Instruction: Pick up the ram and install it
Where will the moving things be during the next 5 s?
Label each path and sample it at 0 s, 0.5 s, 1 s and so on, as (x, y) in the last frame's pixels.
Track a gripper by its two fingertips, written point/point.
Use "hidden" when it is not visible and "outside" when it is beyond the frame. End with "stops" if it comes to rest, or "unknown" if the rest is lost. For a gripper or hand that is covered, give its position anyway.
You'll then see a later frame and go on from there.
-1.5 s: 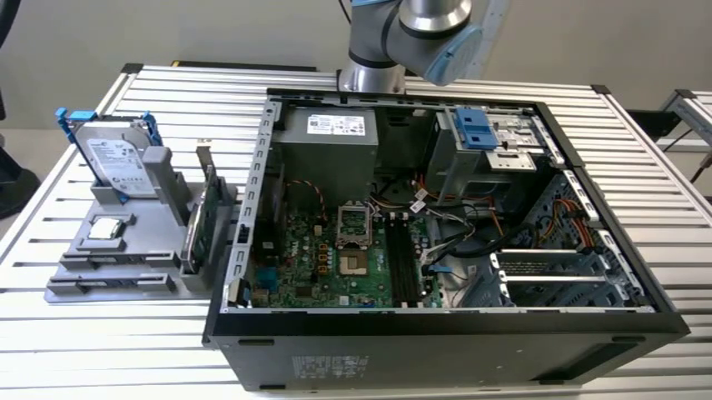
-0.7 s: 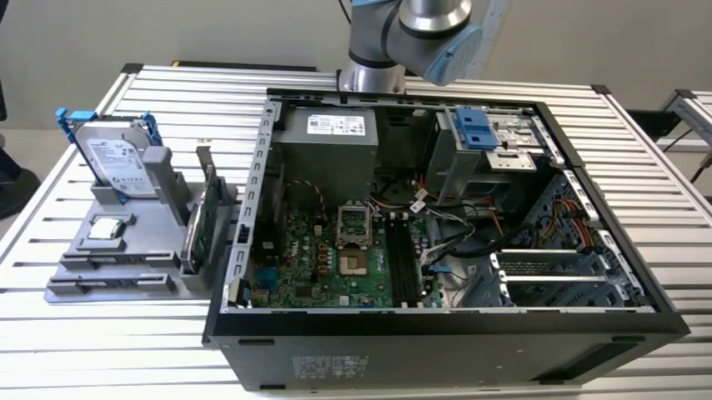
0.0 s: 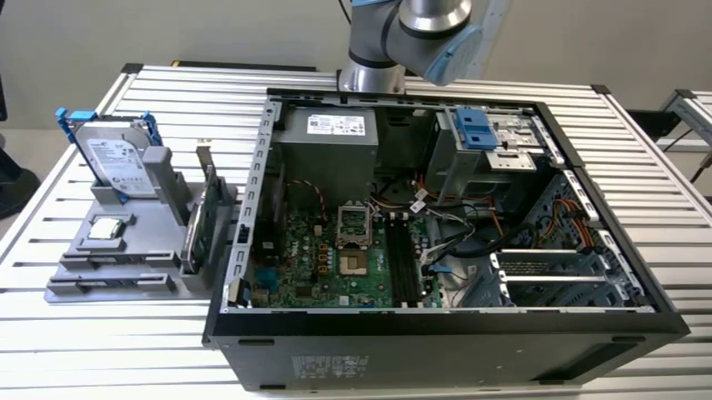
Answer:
gripper: (3, 178)/(3, 178) (3, 178)/(3, 178) (3, 178)/(3, 178) (4, 178)/(4, 178) outside/(20, 135) outside/(21, 134) outside/(21, 134) outside/(21, 134) (4, 177)/(4, 177) (4, 177)/(4, 177) outside/(21, 134)

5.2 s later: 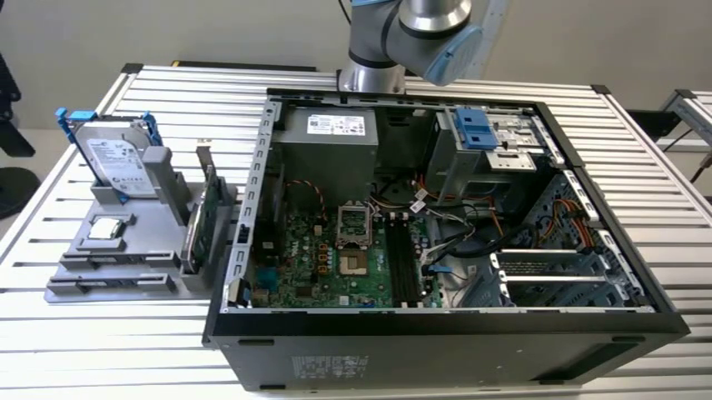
gripper: outside/(21, 134) outside/(21, 134) outside/(21, 134) outside/(22, 135) outside/(28, 143) outside/(31, 150) outside/(36, 157) outside/(41, 163) outside/(45, 167) (4, 242)/(51, 173) (11, 247)/(55, 178)

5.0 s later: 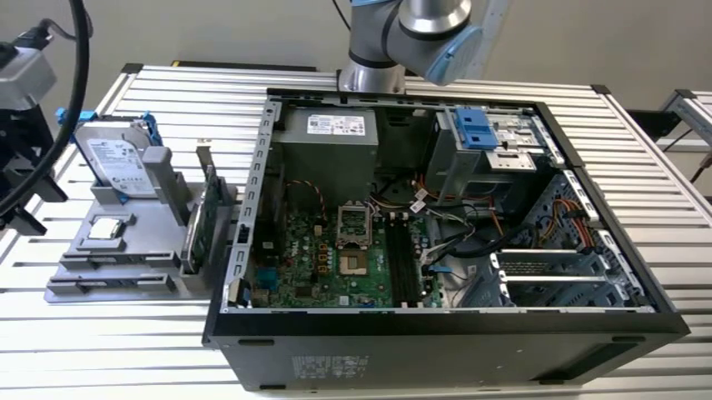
gripper: (11, 247)/(55, 178) (18, 252)/(60, 184) (24, 257)/(64, 189) (30, 261)/(69, 193) (36, 264)/(73, 197) (41, 267)/(76, 201) (46, 270)/(80, 204) (49, 275)/(82, 208) (52, 279)/(83, 213) (54, 283)/(84, 217) (56, 288)/(85, 221)

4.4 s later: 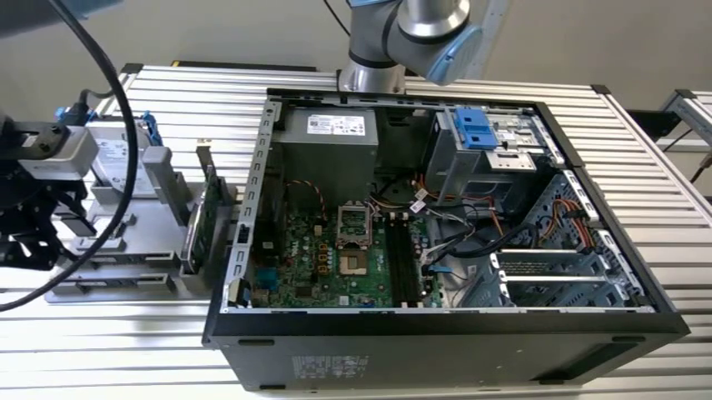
gripper: (54, 282)/(84, 216) (56, 287)/(85, 220) (57, 291)/(86, 225) (59, 295)/(87, 228) (62, 299)/(89, 232) (66, 302)/(92, 236) (70, 306)/(96, 240) (75, 309)/(99, 244) (79, 312)/(101, 247) (83, 314)/(103, 250) (85, 315)/(104, 252)

